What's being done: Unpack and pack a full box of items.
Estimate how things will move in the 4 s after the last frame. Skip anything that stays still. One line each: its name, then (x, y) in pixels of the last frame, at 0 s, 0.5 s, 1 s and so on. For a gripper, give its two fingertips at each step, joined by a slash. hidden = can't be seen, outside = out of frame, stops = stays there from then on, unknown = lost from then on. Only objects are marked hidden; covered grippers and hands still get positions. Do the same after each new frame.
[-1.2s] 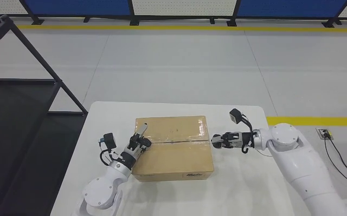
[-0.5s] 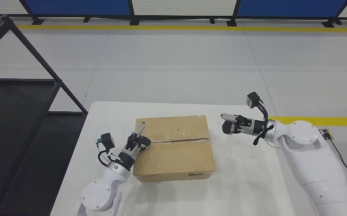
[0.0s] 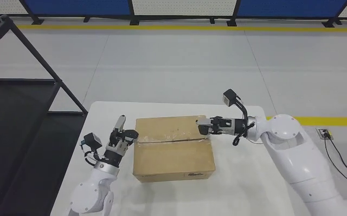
robot's left gripper: (133, 132)/(122, 116) (108, 132)/(87, 117) (109, 131)/(89, 115) (119, 128)/(102, 111) (126, 127)/(111, 110) (128, 127)/(114, 110) stops
robot's right gripper: (197, 120)/(200, 127) (173, 132)/(173, 132) (160, 137)/(160, 137) (167, 137)/(167, 137) (180, 136)/(180, 136) (197, 136)/(197, 136) (208, 136)/(208, 136) (215, 137)/(215, 137) (216, 130)/(216, 130)

